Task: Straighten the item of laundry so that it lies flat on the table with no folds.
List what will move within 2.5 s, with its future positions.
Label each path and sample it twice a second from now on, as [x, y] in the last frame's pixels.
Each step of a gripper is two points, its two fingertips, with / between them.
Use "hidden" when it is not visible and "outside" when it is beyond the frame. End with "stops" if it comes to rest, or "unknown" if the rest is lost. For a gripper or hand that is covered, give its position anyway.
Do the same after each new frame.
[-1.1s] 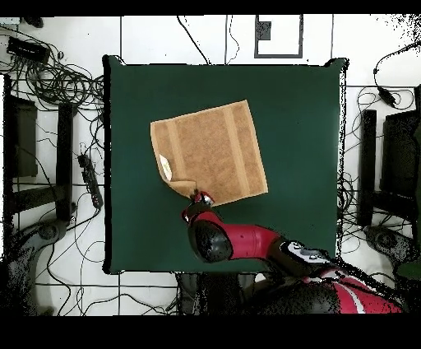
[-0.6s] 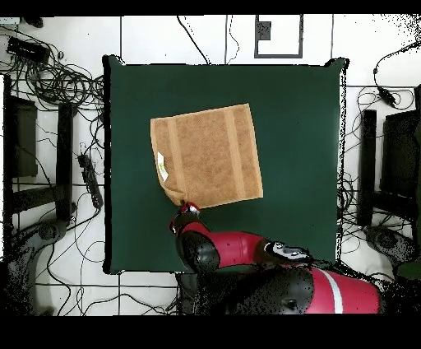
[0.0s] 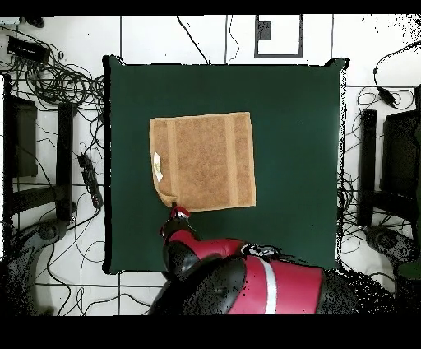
gripper: [170, 208]/[170, 208] [171, 208]/[171, 208] [171, 209]/[177, 200] [171, 209]/[177, 200] [179, 215]/[186, 205] [200, 211]/[209, 201]

